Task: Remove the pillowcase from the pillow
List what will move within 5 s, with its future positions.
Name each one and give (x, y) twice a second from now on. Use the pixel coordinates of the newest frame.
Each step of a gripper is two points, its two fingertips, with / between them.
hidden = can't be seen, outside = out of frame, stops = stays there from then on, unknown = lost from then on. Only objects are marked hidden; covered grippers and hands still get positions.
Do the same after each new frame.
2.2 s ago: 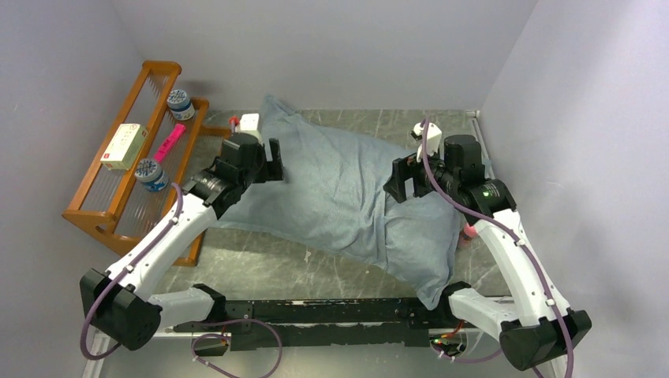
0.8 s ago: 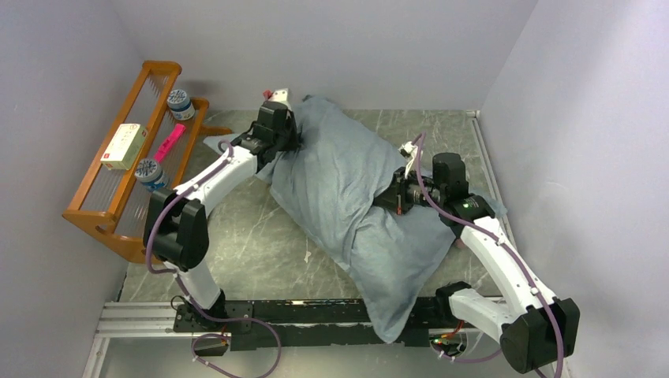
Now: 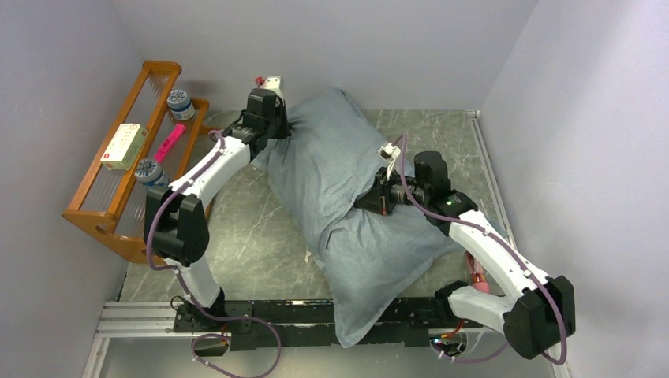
robot's left gripper: (287, 126)/(289, 126) (281, 126)/(304, 131) (302, 165)/(326, 183) (332, 186)/(352, 211) (347, 179)/(368, 204) (345, 170)/(367, 194) (335, 159)/(357, 180) (296, 159)/(322, 166) (279, 156)/(303, 159) (267, 178)/(289, 167) (274, 167)/(290, 153)
robot's right gripper: (354, 204)/(354, 203) (358, 203)/(373, 190) (378, 190)/(406, 181) (390, 189)/(420, 182) (391, 189)/(422, 182) (389, 192)/(419, 184) (391, 190)/(422, 182) (381, 180)/(412, 174) (377, 174)/(408, 166) (374, 174)/(403, 164) (371, 178)/(400, 167)

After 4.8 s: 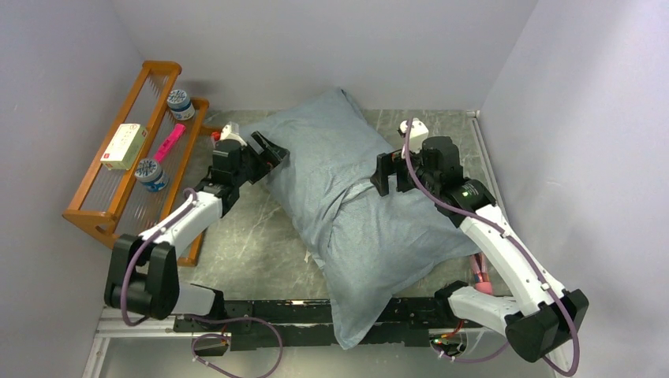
blue-grey pillowcase: (349, 203) (351, 203) (348, 202) (338, 201) (329, 200) stops
robot's left gripper: (270, 166)/(288, 152) (282, 154)/(282, 154) (269, 149)/(269, 149) (250, 145)/(250, 145) (235, 127)/(245, 123) (244, 131)/(273, 137) (254, 153)/(282, 171) (283, 163)/(303, 185) (307, 165)/(324, 189) (320, 161)/(337, 186) (318, 160)/(335, 185)
robot's right gripper: (372, 178)/(400, 167) (372, 179)/(400, 168) (372, 179)/(401, 167) (367, 166)/(395, 156) (363, 169)/(390, 158) (365, 182)/(390, 168) (360, 188)/(381, 170) (355, 192)/(368, 176) (361, 190)/(361, 190) (367, 203)/(369, 200) (357, 190)/(366, 179)

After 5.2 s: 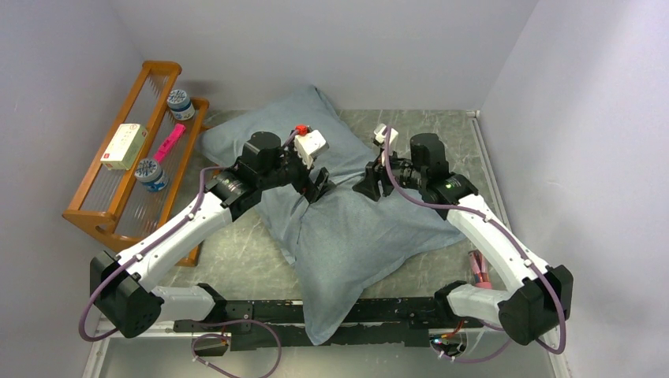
robot's left gripper: (318, 160)/(335, 185) (320, 162)/(336, 188) (323, 163)/(339, 189) (329, 162)/(345, 188) (321, 153)/(341, 176) (316, 155)/(335, 171) (321, 166)/(339, 182) (323, 170)/(342, 186) (323, 171)/(341, 187) (321, 173)/(341, 190) (325, 173)/(342, 197)
robot's right gripper: (353, 187)/(362, 175) (353, 185)/(361, 176) (360, 183)/(360, 183) (364, 190)/(364, 190) (367, 193)/(367, 193) (370, 198)/(370, 198) (361, 184)/(373, 172) (349, 188)/(369, 175) (355, 196)/(382, 187) (368, 213)/(396, 208) (365, 205)/(393, 201)

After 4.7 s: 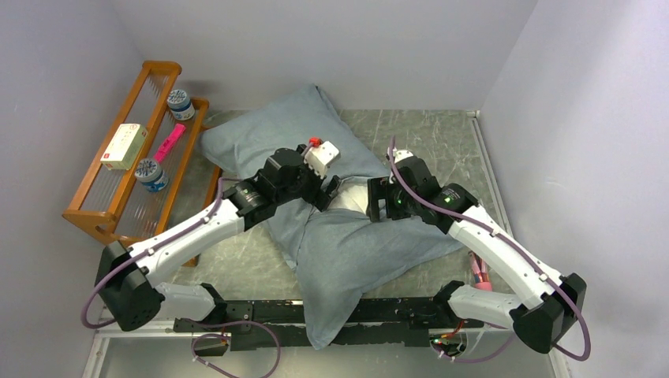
robot's left gripper: (318, 172)/(339, 193) (338, 180)/(352, 207) (366, 210)/(375, 236) (376, 249)/(385, 279) (378, 251)/(391, 281) (387, 251)/(400, 281) (385, 245)/(399, 277) (377, 207)/(398, 235) (372, 199)/(397, 220) (366, 200)/(391, 220) (373, 207)/(375, 208)
robot's right gripper: (368, 213)/(397, 208) (367, 190)/(397, 187) (380, 181)/(413, 181) (379, 191)/(411, 192) (381, 211)/(412, 212) (385, 215)/(410, 217) (402, 220)/(405, 221) stops

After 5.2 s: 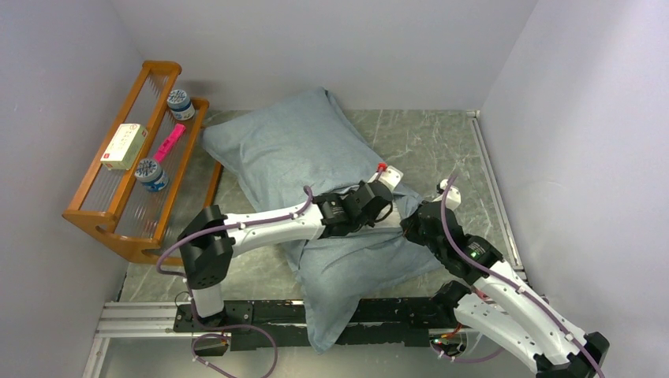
blue-grey pillowcase: (322, 205) (322, 205) (321, 204) (321, 204) (321, 204) (321, 204) (321, 204) (321, 204) (319, 201) (315, 198) (311, 195)
white pillow: (323, 198) (323, 198) (322, 197) (322, 197) (322, 197) (322, 197) (322, 197) (322, 197) (320, 195) (316, 191) (312, 188)
robot's left gripper: (370, 206)/(370, 206) (351, 195)/(351, 195) (339, 186)/(349, 193) (366, 179)/(380, 200) (391, 187)/(398, 212) (397, 190)/(398, 217) (404, 204)/(401, 231) (396, 217)/(396, 218) (380, 204)/(381, 204) (364, 194)/(364, 194) (347, 190)/(347, 190)
robot's right gripper: (405, 222)/(405, 222) (408, 224)/(408, 224) (405, 215)/(405, 215) (415, 207)/(415, 207) (414, 209)/(415, 209) (414, 209)/(415, 209) (415, 211)/(415, 211) (417, 210)/(418, 210) (413, 210)/(414, 210) (410, 209)/(410, 210) (409, 205)/(409, 205)

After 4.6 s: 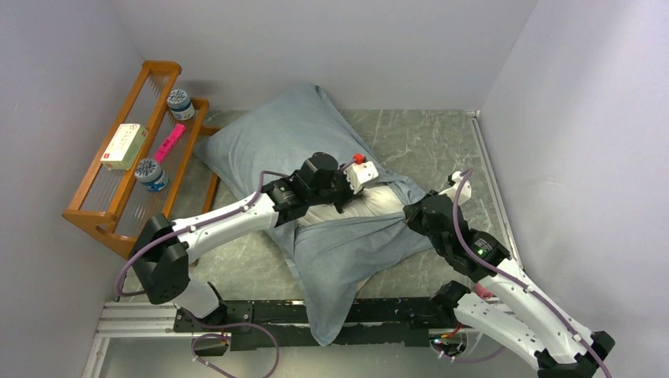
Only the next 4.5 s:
robot's left gripper: (360, 193)/(360, 193) (343, 189)/(344, 189) (337, 188)/(337, 188) (323, 188)/(327, 196) (332, 164)/(343, 188) (377, 171)/(383, 199) (387, 178)/(389, 204) (390, 185)/(391, 209) (384, 197)/(384, 198) (365, 192)/(366, 192)
robot's right gripper: (409, 207)/(410, 208) (409, 203)/(409, 204) (407, 201)/(408, 201) (391, 198)/(391, 198) (395, 196)/(396, 196) (394, 196)/(394, 196) (394, 197)/(395, 197) (395, 197)/(395, 197) (400, 197)/(400, 197) (404, 197)/(404, 197)

